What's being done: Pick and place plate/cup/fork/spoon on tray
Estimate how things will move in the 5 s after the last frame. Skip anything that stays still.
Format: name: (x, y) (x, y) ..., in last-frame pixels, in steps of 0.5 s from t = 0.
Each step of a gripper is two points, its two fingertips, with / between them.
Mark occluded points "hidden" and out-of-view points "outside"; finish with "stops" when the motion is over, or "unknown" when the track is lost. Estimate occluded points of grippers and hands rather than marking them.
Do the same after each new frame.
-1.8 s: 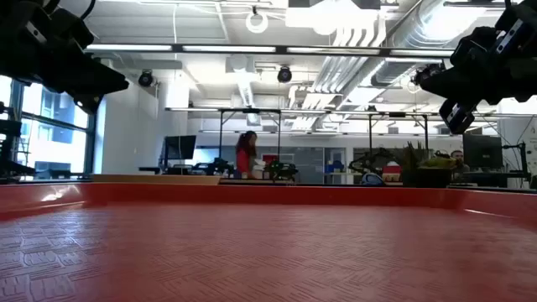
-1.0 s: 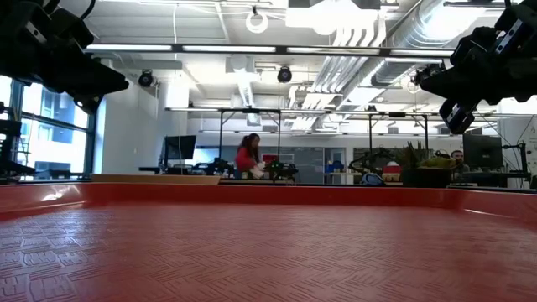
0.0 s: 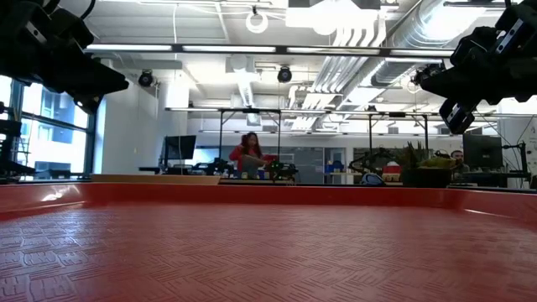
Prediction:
robot's right gripper: (421, 88)/(421, 88) (421, 88)/(421, 88) (421, 88)/(421, 88) (422, 88)/(422, 88) (421, 88)/(421, 88) (421, 29)/(421, 29) outside (428, 35)/(428, 35) (458, 69)/(458, 69) outside outside

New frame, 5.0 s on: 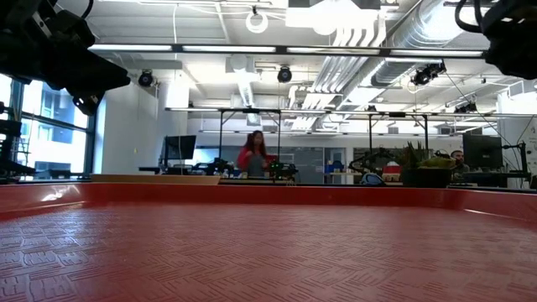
metal spoon: hidden hidden hidden hidden hidden hidden hidden (529, 150) (507, 133) (486, 142) (486, 166)
robot's right gripper: outside outside outside outside outside outside outside outside outside (498, 140)/(498, 140) outside

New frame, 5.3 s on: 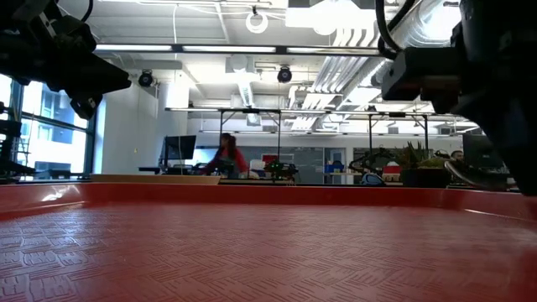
metal spoon: (490, 177) (489, 191) (489, 192) (490, 198) (491, 204) (488, 206) stops
robot's left gripper: (129, 83)/(127, 78) (129, 83)/(127, 78) (129, 83)/(127, 78) (129, 83)/(127, 78) (129, 83)/(127, 78) (129, 83)/(127, 78) (129, 83)/(127, 78) (134, 62)/(131, 57) (137, 43)/(133, 33) (142, 21)/(138, 13) (161, 69)/(159, 67)
robot's right gripper: outside outside outside outside outside (533, 222)/outside (516, 206)/outside (375, 117)/(391, 121) (336, 62)/(349, 67) (306, 27)/(317, 32) outside/(304, 4)

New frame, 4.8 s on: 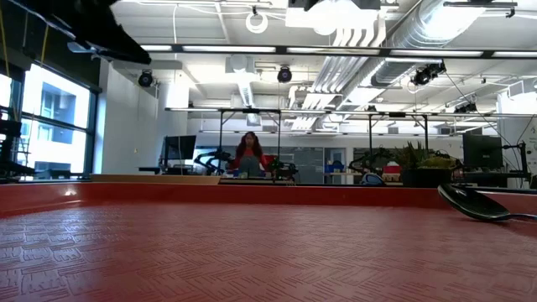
orange plate: (156, 181) (156, 181) (156, 181) (156, 181) (156, 181) (156, 181) (156, 181) (159, 174) (180, 133) (216, 86) (239, 61)
robot's left gripper: (150, 61)/(148, 57) (167, 84)/(168, 80) (173, 116)/(175, 114) (172, 149)/(174, 148) (172, 165)/(174, 165) (170, 175)/(173, 176) (169, 179)/(169, 179) (171, 164)/(171, 164) (176, 109)/(176, 109) (169, 69)/(169, 69) (151, 47)/(151, 47)
robot's right gripper: (296, 5)/(306, 11) outside outside outside outside outside outside outside (289, 6)/(296, 10) outside outside

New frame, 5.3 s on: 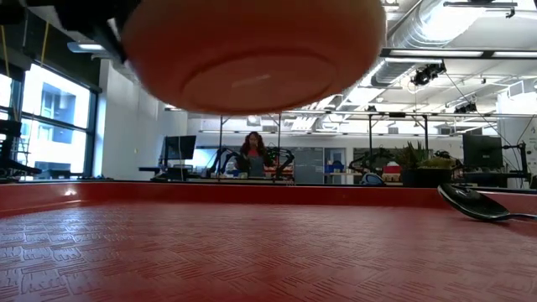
orange plate: (253, 46) (232, 64) (230, 137) (238, 175) (243, 200) (250, 200) stops
robot's left gripper: (128, 59)/(128, 59) (59, 98)/(59, 98) (37, 153)/(37, 153) (35, 162)/(34, 162) (48, 160)/(40, 162) (56, 147)/(50, 149) (86, 87)/(81, 88) (142, 48)/(139, 49) (167, 49)/(166, 49) (173, 61)/(172, 61) (174, 65)/(173, 65)
robot's right gripper: outside outside outside outside outside outside outside (298, 11)/(305, 15) (289, 56)/(301, 61) (289, 120)/(301, 122) (289, 154)/(301, 154)

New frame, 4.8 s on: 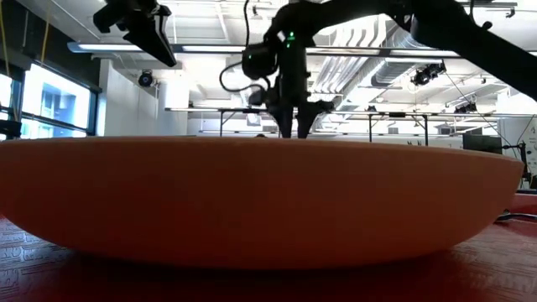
metal fork: hidden hidden hidden hidden hidden (307, 81) (328, 72) (383, 78) (439, 78) (469, 80) (467, 108)
robot's right gripper: (288, 144)/(300, 145) (294, 173)/(306, 173) (293, 196)/(306, 195) (297, 196)/(298, 196) (288, 166)/(288, 166) (292, 100)/(292, 100) (323, 61)/(323, 61) (368, 83)/(368, 83) (423, 85)/(423, 85) (444, 87)/(444, 87) (450, 119)/(450, 119)

